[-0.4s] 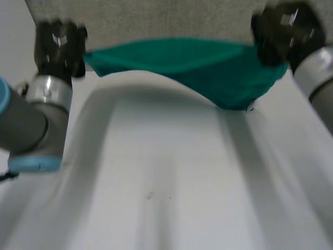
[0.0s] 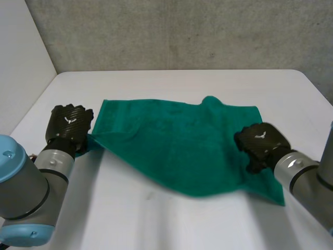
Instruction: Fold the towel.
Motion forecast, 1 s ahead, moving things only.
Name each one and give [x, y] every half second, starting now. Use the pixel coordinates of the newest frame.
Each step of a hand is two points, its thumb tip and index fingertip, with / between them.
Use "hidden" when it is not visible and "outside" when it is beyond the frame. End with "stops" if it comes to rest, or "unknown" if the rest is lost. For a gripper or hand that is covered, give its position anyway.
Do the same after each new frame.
left five-fingered robot hand: [83, 137]/[86, 131] [75, 133]/[79, 127] [71, 126]/[74, 122]
right five-fingered robot hand: [250, 169]/[240, 149] [263, 205]/[242, 166] [258, 206]/[245, 178]

